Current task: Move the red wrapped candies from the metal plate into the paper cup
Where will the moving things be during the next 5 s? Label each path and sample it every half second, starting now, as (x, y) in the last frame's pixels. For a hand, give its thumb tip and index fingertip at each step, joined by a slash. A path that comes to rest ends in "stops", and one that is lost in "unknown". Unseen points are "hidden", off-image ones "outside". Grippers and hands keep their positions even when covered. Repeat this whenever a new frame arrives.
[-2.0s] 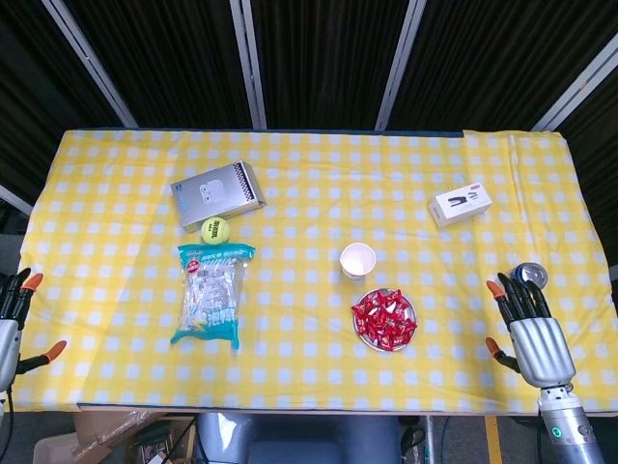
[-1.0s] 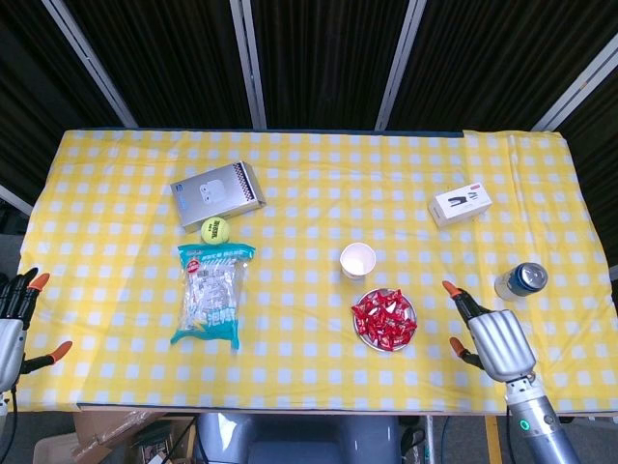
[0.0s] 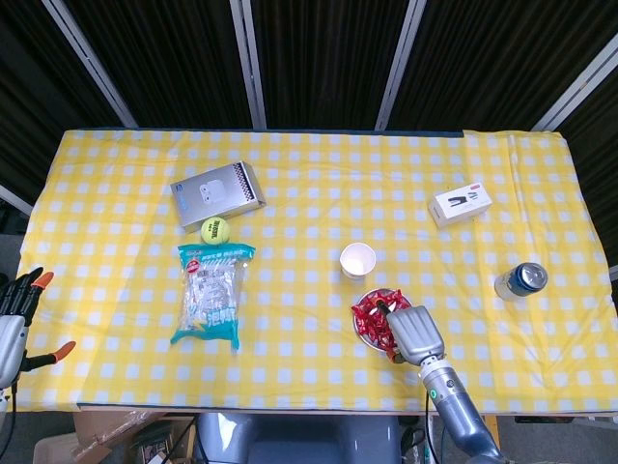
red wrapped candy: (378, 304) (378, 305) (378, 308) (378, 310) (378, 310) (374, 293) (363, 270) (356, 257) (353, 257) (349, 265) (352, 263)
right robot hand: (388, 352)/(373, 302) (381, 347)/(369, 304) (379, 341)/(369, 303) (377, 332)/(372, 304) (374, 317)/(373, 306) (369, 297)/(369, 289) (356, 277)/(359, 265) (349, 263)/(352, 251) (345, 263)/(349, 249) (346, 271)/(346, 236) (344, 269)/(342, 231)

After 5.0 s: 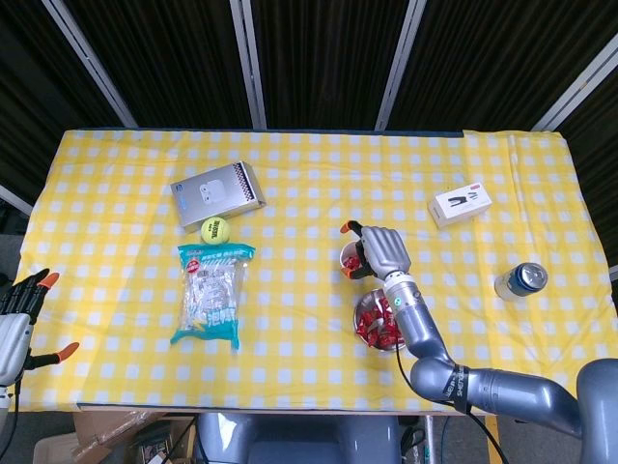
red wrapped candy: (378, 315) (378, 315) (378, 315) (375, 316) (377, 313) (381, 310) (384, 307) (382, 320) (381, 309) (378, 287) (361, 258)
red wrapped candy: (401, 335) (401, 335) hidden hidden hidden hidden hidden (420, 346) hidden hidden hidden
right robot hand: (344, 269)/(342, 231) (356, 288)/(353, 246) (370, 329)/(367, 284) (368, 348)/(366, 303) (372, 340)/(371, 291) (379, 334)/(383, 289) (386, 334)/(389, 295) (388, 334)/(392, 312) (383, 322)/(387, 306) (379, 301)/(382, 285) (363, 273)/(368, 255)

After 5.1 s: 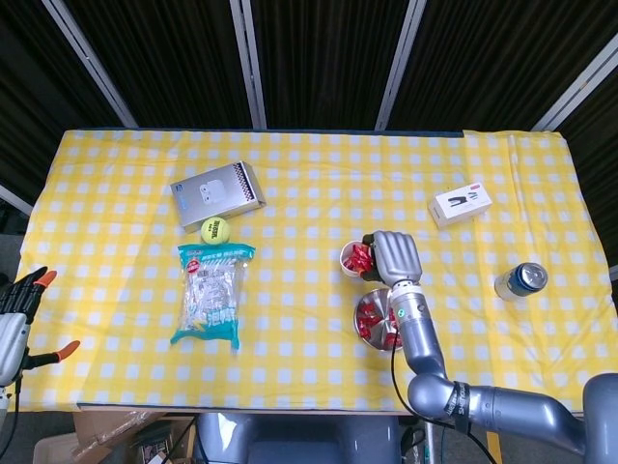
red wrapped candy: (358, 252) (350, 249) (350, 249) (351, 250) (330, 248) (282, 255) stops
left robot hand: (79, 341)/(56, 272) (76, 342)/(51, 272) (75, 342)/(50, 273) (75, 342)/(50, 272) (75, 342)/(51, 272) (76, 342)/(52, 272) (75, 341)/(51, 272) (74, 341)/(50, 272) (73, 342)/(49, 272) (84, 318)/(66, 246) (131, 271)/(124, 210)
right robot hand: (360, 268)/(365, 249) (351, 265)/(354, 246) (351, 265)/(354, 247) (352, 267)/(355, 246) (352, 268)/(350, 238) (353, 265)/(353, 227) (351, 261)/(353, 220) (354, 266)/(354, 224) (400, 292)/(400, 236) (450, 315)/(455, 250) (474, 323)/(484, 258)

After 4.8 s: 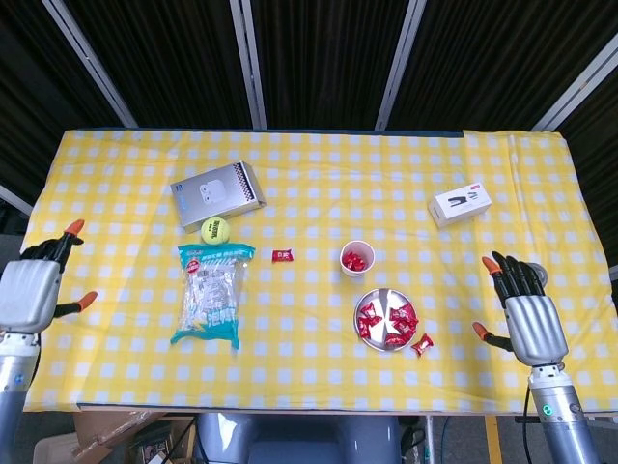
red wrapped candy: (282, 255) (282, 255) (282, 255) (282, 255) (282, 255) (282, 255) (317, 238) (353, 236) hidden (353, 253) (353, 253)
left robot hand: (96, 293)/(83, 220) (183, 237)/(184, 194) (241, 247)/(246, 216) (267, 264)/(270, 241) (280, 269)/(283, 247) (282, 262)/(285, 249) (313, 247)/(317, 231) (349, 246)/(354, 227) (361, 258)/(368, 239) (360, 239)/(369, 201) (215, 242)/(208, 172)
right robot hand: (474, 324)/(484, 258) (474, 323)/(485, 257) (476, 321)/(490, 255) (477, 321)/(492, 254) (476, 322)/(492, 255) (474, 323)/(490, 255) (475, 321)/(491, 254) (476, 320)/(493, 252) (480, 319)/(498, 251) (483, 318)/(502, 250) (478, 316)/(496, 249)

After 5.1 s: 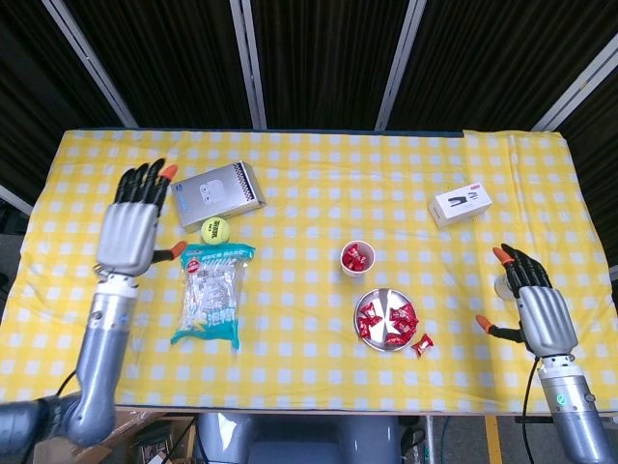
red wrapped candy: (422, 345) (422, 345) (422, 345) (422, 345) (422, 345) (421, 343) (419, 339) (413, 325) (393, 279) (371, 257) (364, 254)
left robot hand: (185, 243)/(176, 166) (77, 323)/(45, 254) (75, 332)/(47, 265) (76, 334)/(48, 268) (76, 334)/(48, 267) (76, 334)/(48, 268) (76, 334)/(49, 267) (77, 334)/(49, 266) (76, 332)/(49, 264) (73, 331)/(46, 263) (70, 331)/(43, 264)
right robot hand: (477, 316)/(494, 248) (455, 326)/(462, 258) (411, 352)/(405, 315) (411, 356)/(407, 327) (417, 355)/(415, 331) (419, 353)/(419, 334) (421, 348)/(421, 334) (416, 334)/(415, 321) (396, 286)/(396, 273) (375, 264)/(374, 251) (368, 260)/(365, 246)

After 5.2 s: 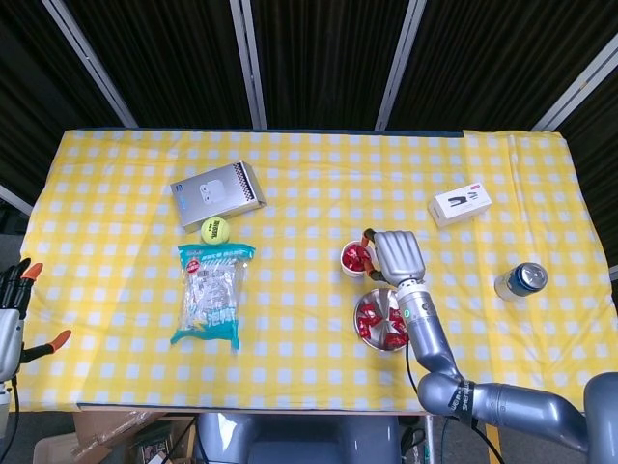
red wrapped candy: (395, 339) (395, 339) (395, 339) (395, 339) (394, 337) (395, 334) (397, 327) (398, 322) (394, 315) (383, 291) (372, 264)
right robot hand: (366, 260)/(363, 245) (377, 294)/(373, 256) (391, 338)/(391, 294) (397, 344)/(392, 304) (395, 345)/(390, 302) (394, 342)/(390, 300) (394, 334)/(392, 305) (398, 332)/(395, 308) (394, 323)/(392, 304) (383, 300)/(382, 283) (373, 274)/(372, 258)

